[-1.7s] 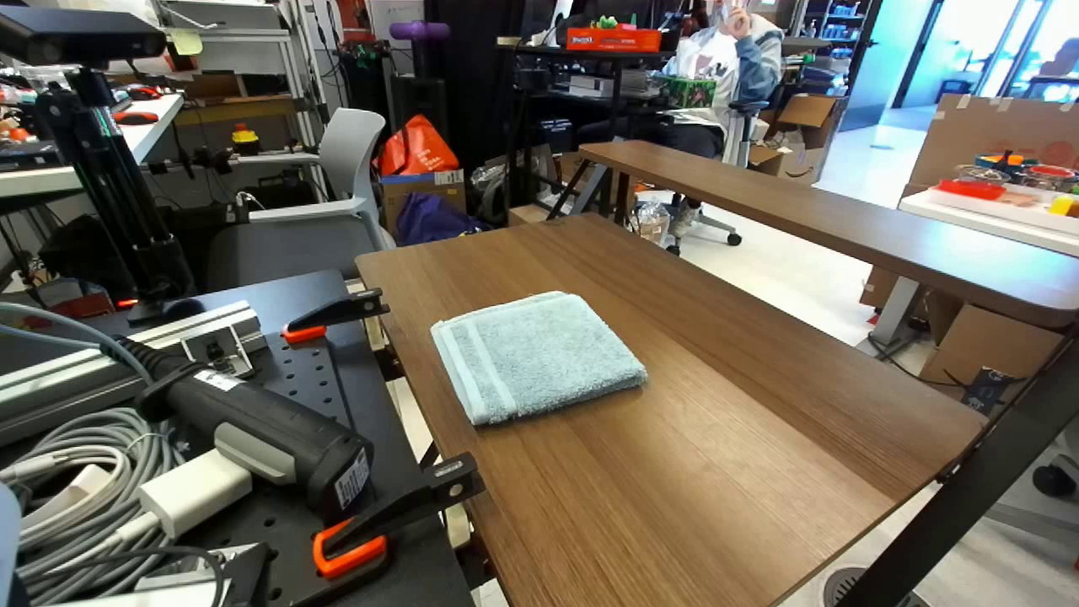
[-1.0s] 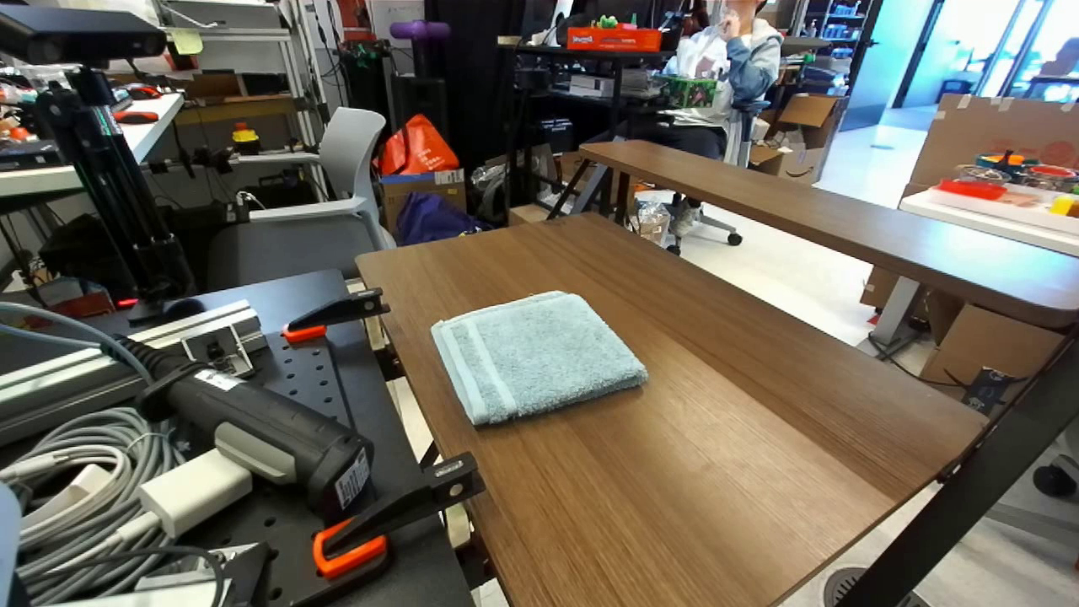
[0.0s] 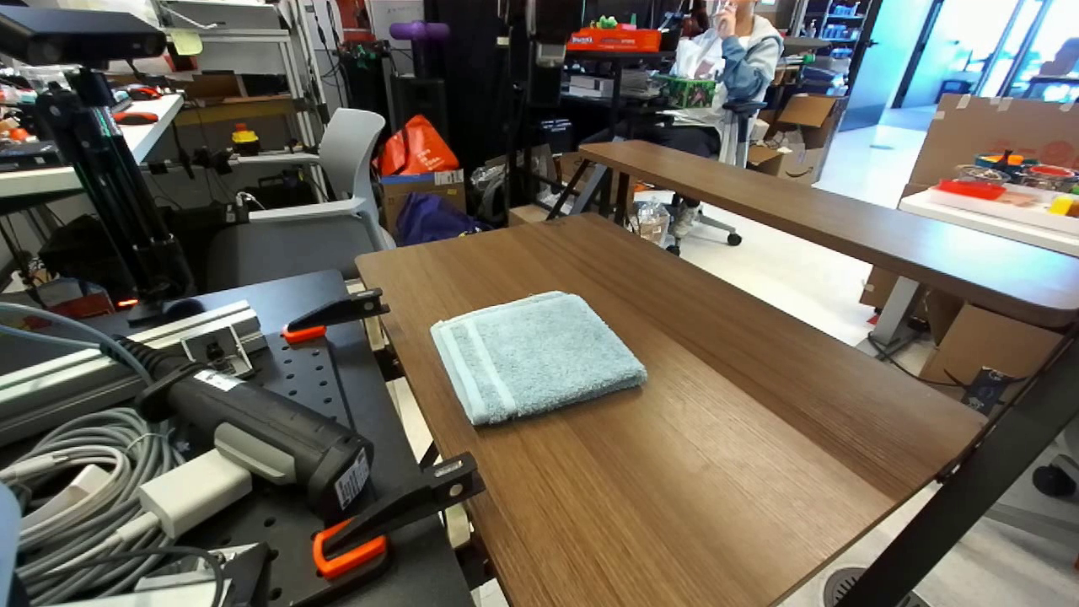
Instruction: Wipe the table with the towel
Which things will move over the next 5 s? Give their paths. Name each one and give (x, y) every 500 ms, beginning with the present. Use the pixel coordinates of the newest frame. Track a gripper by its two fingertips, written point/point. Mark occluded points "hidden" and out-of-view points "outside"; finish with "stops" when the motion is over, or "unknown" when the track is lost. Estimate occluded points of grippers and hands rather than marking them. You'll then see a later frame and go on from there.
light blue towel: (536, 352) (536, 352) (536, 352) (559, 347) (581, 343) (612, 342) (650, 345) (679, 347) (715, 346) (778, 377) (797, 434)
gripper: (545, 103)/(524, 81) (534, 242)/(531, 212) (526, 379)/(527, 336) (530, 391)/(529, 347) (543, 392)/(550, 357) (604, 373)/(618, 344) (641, 376)/(662, 355) (647, 376)/(667, 356) (655, 372)/(677, 351) (734, 425)/(767, 391) (755, 482)/(788, 452)

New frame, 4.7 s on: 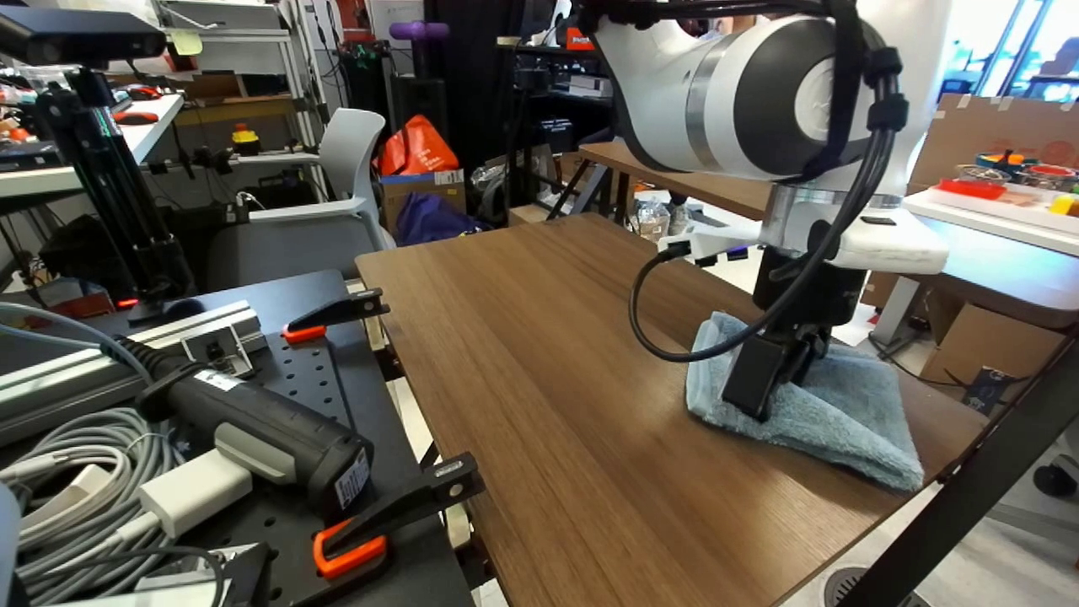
light blue towel: (804, 395) (790, 451) (723, 457) (704, 441) (685, 425) (689, 413) (687, 412) (686, 411) (689, 411) (665, 360) (575, 305)
gripper: (747, 444)/(782, 411) (745, 493)/(776, 462) (685, 482)/(712, 460) (636, 435)/(655, 426) (638, 431)/(658, 422) (660, 451)/(684, 420) (654, 443)/(674, 417) (654, 443)/(674, 417) (656, 442)/(676, 416) (651, 398)/(674, 368) (551, 335)/(570, 305)

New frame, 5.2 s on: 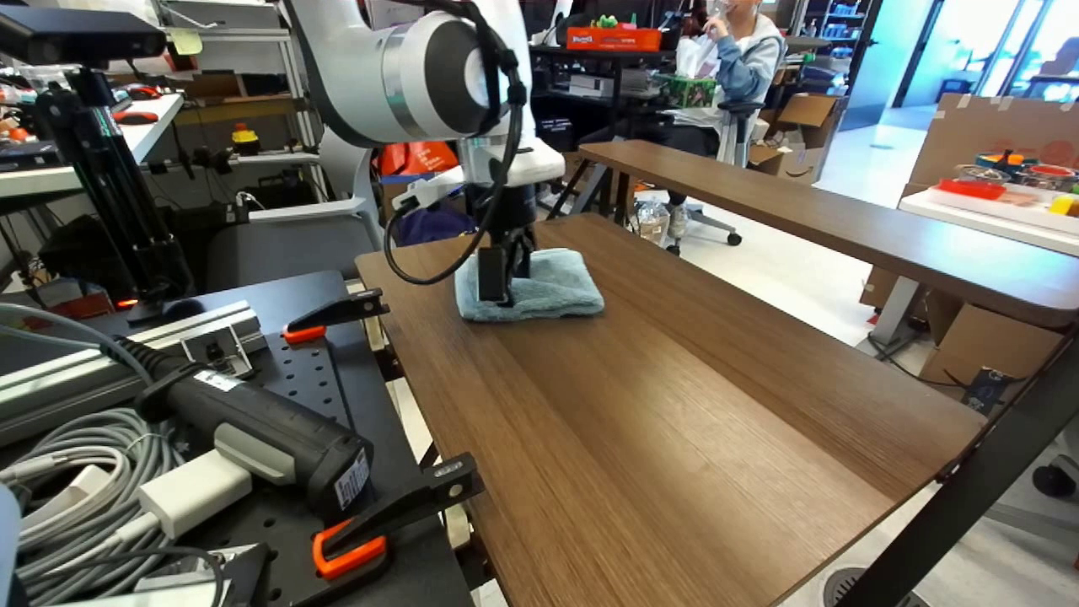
light blue towel: (528, 285) (489, 275) (544, 284) (563, 283) (570, 275) (577, 266) (584, 264) (594, 281) (602, 293) stops
gripper: (508, 320)/(523, 291) (466, 310)/(478, 283) (539, 317)/(553, 287) (545, 320)/(559, 290) (539, 295)/(552, 266) (545, 275)/(559, 249) (572, 301)/(586, 274) (576, 320)/(587, 292) (526, 315)/(535, 288) (533, 308)/(542, 280) (533, 308)/(542, 280)

